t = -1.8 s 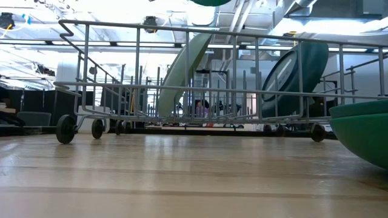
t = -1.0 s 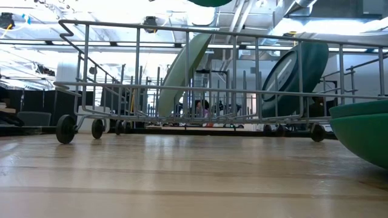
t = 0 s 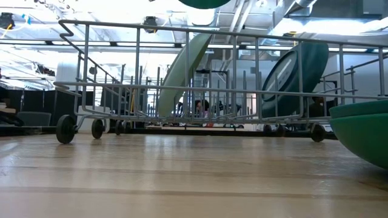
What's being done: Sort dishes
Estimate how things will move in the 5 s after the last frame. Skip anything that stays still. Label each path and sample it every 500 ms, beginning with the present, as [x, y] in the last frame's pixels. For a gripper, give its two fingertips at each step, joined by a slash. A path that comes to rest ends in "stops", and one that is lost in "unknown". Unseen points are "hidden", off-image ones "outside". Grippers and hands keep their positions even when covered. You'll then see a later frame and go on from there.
green bowl: [204, 1] [204, 2] [204, 3] [204, 4] [196, 2] [185, 5] hidden hidden hidden hidden hidden
robot's right gripper: outside outside outside outside outside [263, 18]/[271, 23] [258, 15]/[265, 19] [260, 17]/[263, 18] [269, 15]/[269, 16] [267, 14]/[268, 15] [266, 13]/[268, 15]

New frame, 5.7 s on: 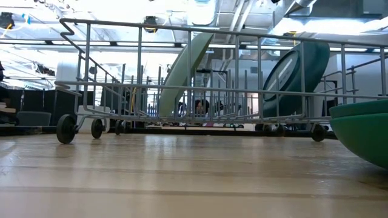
green bowl: hidden hidden hidden hidden hidden [169, 19] [174, 40] [178, 43] [181, 32] [187, 21] [192, 10]
robot's left gripper: outside outside outside outside outside outside [143, 39]/[143, 39] [146, 34]/[147, 34] [144, 30]/[144, 30] [147, 26]/[147, 26] [151, 5]/[151, 5]
robot's right gripper: [257, 11]/[258, 12] [257, 12]/[258, 12] [257, 12]/[258, 12] [257, 11]/[258, 12] [256, 10]/[257, 11] [254, 13]/[256, 14] [253, 12]/[255, 14] [254, 14]/[257, 15] [253, 12]/[255, 13] [250, 8]/[255, 15] outside

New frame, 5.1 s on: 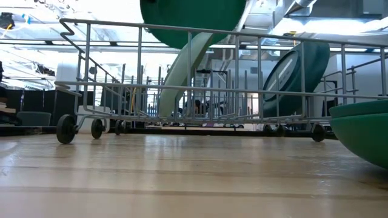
green bowl: [193, 7] [186, 3] [184, 2] [184, 3] [185, 4] [185, 4] [186, 4] [188, 3] [190, 2] [195, 2] [201, 1]
robot's left gripper: [150, 0]/[151, 0] outside outside outside outside outside outside outside outside outside outside

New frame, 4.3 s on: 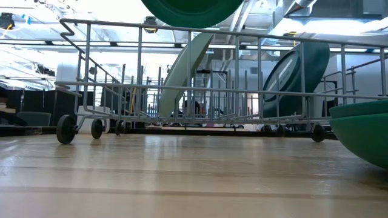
green bowl: [193, 2] [199, 2] [205, 1] [210, 2] [214, 2] [216, 2] hidden hidden hidden hidden hidden
robot's left gripper: outside outside outside outside outside outside outside outside outside outside [108, 7]/[110, 8]

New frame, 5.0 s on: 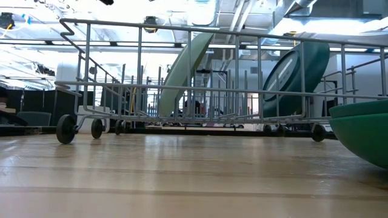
robot's left gripper: [108, 7]/[110, 8] [109, 5]/[112, 6] outside outside [108, 14]/[111, 17] [107, 17]/[110, 20] [111, 7]/[114, 11] [114, 5]/[118, 8] outside/[125, 3] outside outside
robot's right gripper: outside outside outside outside outside outside outside outside outside outside [193, 2]/[193, 1]

